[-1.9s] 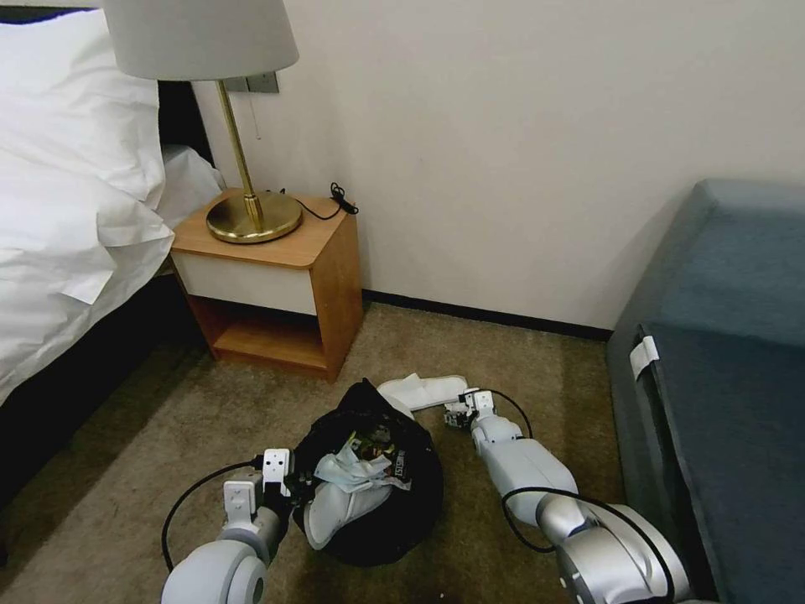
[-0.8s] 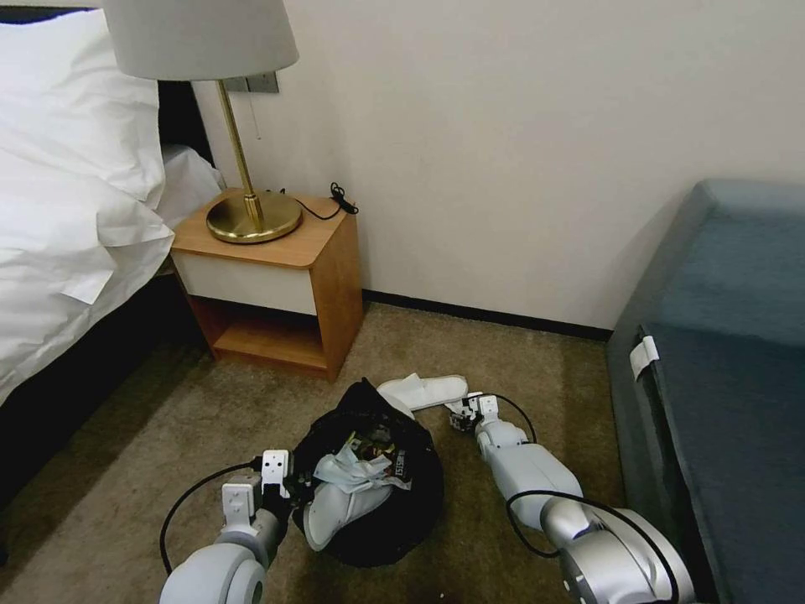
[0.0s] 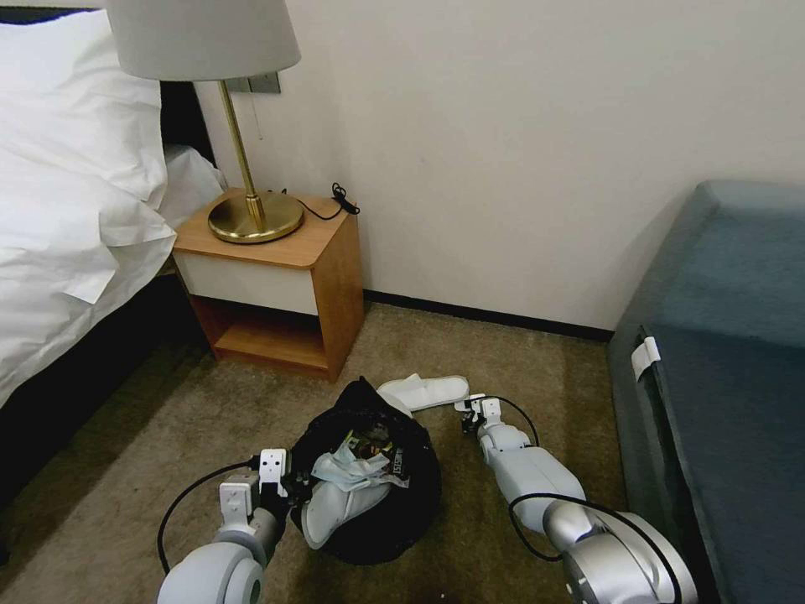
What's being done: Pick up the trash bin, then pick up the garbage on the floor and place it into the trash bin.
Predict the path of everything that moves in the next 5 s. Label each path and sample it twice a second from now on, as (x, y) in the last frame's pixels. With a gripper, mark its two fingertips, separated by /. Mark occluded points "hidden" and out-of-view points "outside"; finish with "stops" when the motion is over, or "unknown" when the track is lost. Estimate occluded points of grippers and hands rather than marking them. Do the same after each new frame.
trash bin with black liner: (365, 477) (359, 471) (353, 464) (358, 459) (360, 450) (363, 448) (366, 449) (370, 449) (371, 450) (375, 445) (372, 440)
crumpled white tissue: (464, 405) (481, 402) (498, 399) (506, 361) (459, 352) (429, 361) (407, 373) (385, 384) (381, 394) (386, 379) (379, 386)
robot's left gripper: (307, 459)/(307, 459) (305, 460)/(305, 460) (299, 450)/(299, 450) (310, 449)/(310, 449) (312, 452)/(312, 452) (324, 446)/(324, 446) (327, 445)/(327, 445) (329, 446)/(329, 446) (331, 446)/(331, 446) (331, 447)/(331, 447) (324, 448)/(324, 448)
robot's right gripper: (471, 414)/(470, 414) (475, 414)/(475, 414) (504, 415)/(503, 415) (517, 371)/(517, 371) (472, 363)/(472, 363) (429, 379)/(429, 379) (408, 392)/(408, 392) (397, 399)/(397, 399) (388, 411)/(388, 412) (396, 391)/(396, 391) (402, 367)/(402, 367)

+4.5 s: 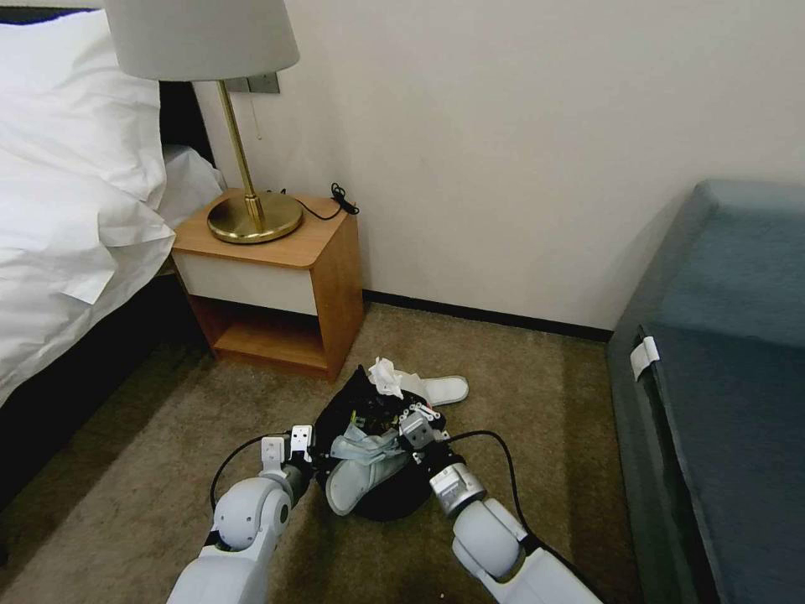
trash bin with black liner: (375, 445) (372, 440) (369, 435) (371, 435) (373, 438) (371, 439) (369, 439) (365, 439) (360, 440) (356, 441) (348, 445)
crumpled white tissue: (386, 379) (379, 386) (373, 392) (366, 400) (364, 401) (365, 403) (375, 424) (388, 472) (388, 463) (386, 463) (378, 467)
robot's left gripper: (331, 447)/(331, 447) (324, 448)/(324, 448) (322, 447)/(322, 447) (326, 442)/(326, 442) (326, 440)/(326, 440) (321, 441)/(321, 441) (320, 441)/(320, 441) (315, 444)/(315, 444) (310, 449)/(310, 449) (308, 452)/(308, 452) (297, 453)/(297, 453)
robot's right gripper: (396, 391)/(396, 391) (402, 367)/(402, 367) (389, 389)/(389, 390) (376, 413)/(376, 414) (379, 408)/(376, 411) (392, 396)/(365, 416) (402, 392)/(358, 423) (401, 391)/(357, 422) (404, 348)/(356, 377) (434, 303)/(381, 327) (484, 305)/(430, 318)

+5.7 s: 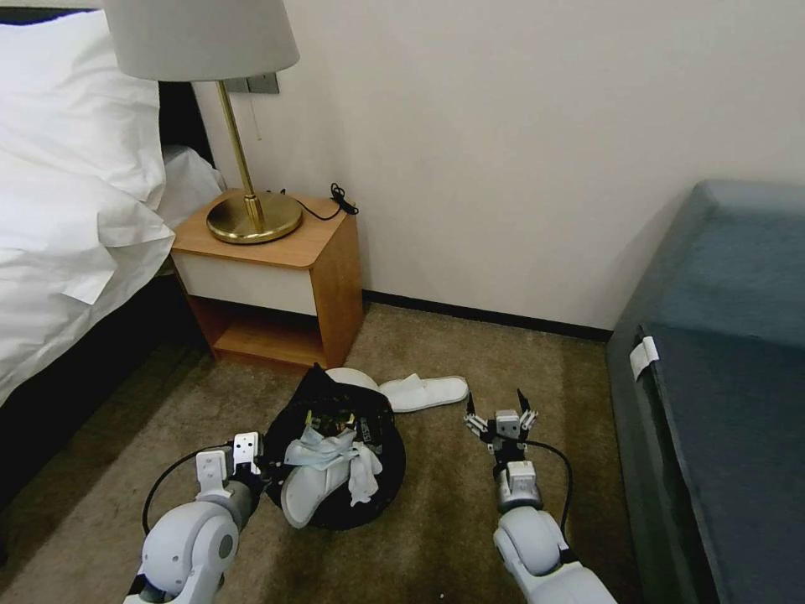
trash bin with black liner: (335, 450) (344, 454) (350, 457) (346, 461) (336, 464) (329, 466) (327, 470) stops
crumpled white tissue: (364, 473) (374, 476) (380, 479) (376, 484) (367, 488) (361, 490) (360, 494) (358, 499) (356, 497) stops
white slipper: (423, 393) (423, 393) (422, 395) (421, 398) (421, 398) (422, 399) (422, 403) (423, 407) (423, 408) (423, 411) (423, 426)
robot's left gripper: (280, 453)/(281, 453) (292, 455)/(292, 455) (298, 458)/(298, 458) (296, 462)/(296, 462) (276, 463)/(276, 462) (276, 473)/(277, 473) (265, 479)/(265, 479) stops
robot's right gripper: (518, 391)/(470, 394) (513, 412)/(465, 415) (510, 407)/(462, 410) (504, 405)/(457, 410) (502, 406)/(455, 412) (498, 407)/(451, 414) (487, 409)/(441, 417) (485, 408)/(439, 417) (482, 412)/(436, 422) stops

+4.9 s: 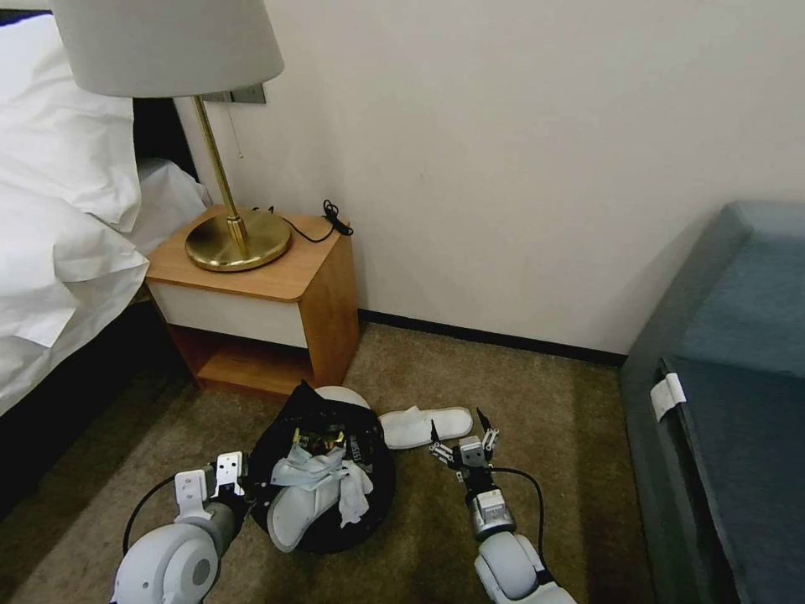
robot's left gripper: (268, 475)/(268, 475) (267, 475)/(267, 475) (276, 469)/(276, 469) (276, 463)/(276, 463) (275, 462)/(275, 462) (273, 466)/(273, 466) (273, 471)/(273, 471) (274, 471)/(274, 471) (276, 472)/(276, 472) (282, 467)/(282, 467) (281, 464)/(281, 464)
robot's right gripper: (478, 412)/(432, 423) (472, 402)/(428, 417) (474, 396)/(447, 430) (424, 400)/(415, 442) (400, 409)/(397, 451) (420, 400)/(416, 440) (424, 370)/(416, 407) (416, 363)/(406, 400) (412, 369)/(403, 405) (408, 373)/(399, 409) (412, 392)/(404, 429)

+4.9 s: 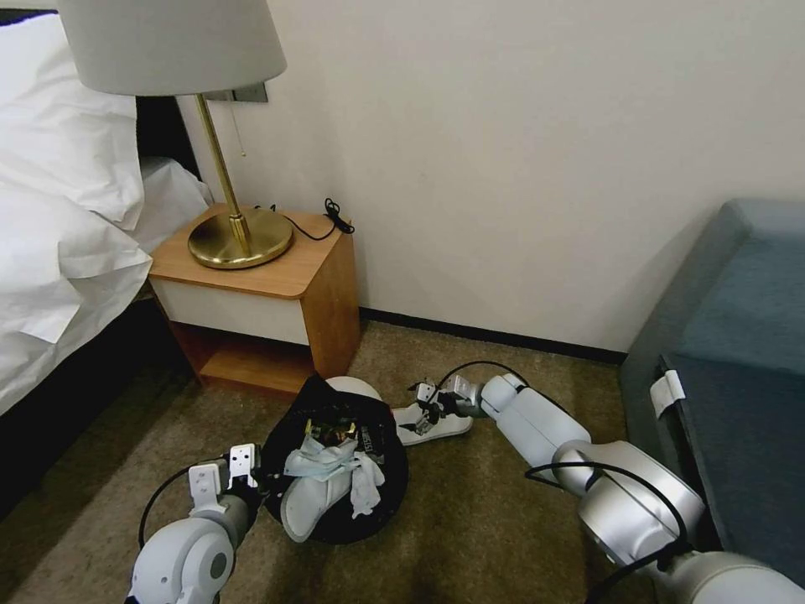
trash bin with black liner: (335, 462) (336, 463) (337, 464) (338, 463) (338, 463) (342, 464) (341, 463) (339, 462) (329, 459) (314, 456) (308, 457)
crumpled white tissue: (366, 484) (367, 486) (369, 487) (369, 486) (371, 486) (372, 488) (372, 486) (370, 485) (362, 481) (351, 472) (345, 473)
white slipper: (423, 425) (423, 425) (423, 425) (423, 425) (423, 425) (423, 424) (422, 423) (418, 424) (423, 415) (435, 399) (435, 362)
robot's left gripper: (280, 464)/(281, 464) (280, 466)/(280, 466) (282, 466)/(282, 466) (282, 466)/(283, 466) (284, 466)/(284, 466) (287, 467)/(287, 467) (286, 466)/(286, 466) (285, 462)/(285, 462) (273, 472)/(273, 472) (268, 477)/(268, 477) (259, 480)/(259, 480)
robot's right gripper: (411, 389)/(403, 426) (417, 392)/(407, 428) (429, 375)/(405, 397) (423, 390)/(396, 406) (423, 411)/(393, 424) (422, 410)/(390, 417) (419, 415)/(395, 421) (415, 419)/(409, 421) (425, 416)/(425, 416) (436, 390)/(436, 390) (439, 346)/(439, 346)

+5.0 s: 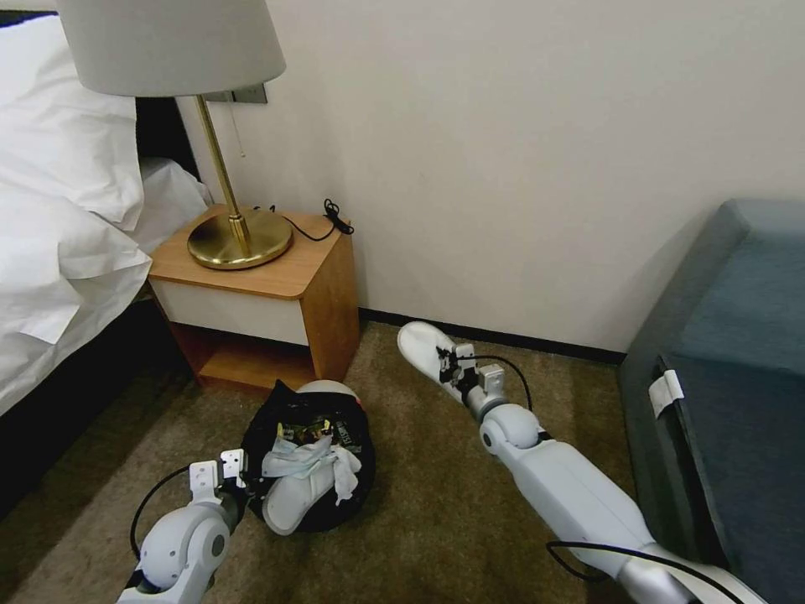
trash bin with black liner: (308, 457) (297, 466) (309, 474) (312, 473) (312, 471) (313, 471) (320, 467) stops
crumpled white tissue: (345, 473) (327, 483) (337, 496) (338, 494) (338, 492) (338, 493) (345, 492) hidden hidden hidden hidden
white slipper: (435, 362) (454, 345) (438, 362) (411, 403) (389, 435) (366, 469) (357, 484) (337, 484) (331, 477) (329, 480) (327, 483)
robot's left gripper: (259, 480)/(259, 480) (242, 483)/(242, 483) (252, 486)/(252, 486) (254, 481)/(255, 481) (255, 480)/(256, 479) (256, 478)/(257, 478) stops
robot's right gripper: (439, 346)/(439, 346) (455, 330)/(455, 330) (433, 347)/(433, 347) (404, 385)/(404, 386) (379, 427)/(378, 427) (362, 458)/(362, 458) (351, 472)/(351, 473) (329, 473)/(329, 473) (315, 465)/(315, 465) (325, 455)/(318, 459) (331, 444)/(300, 466)

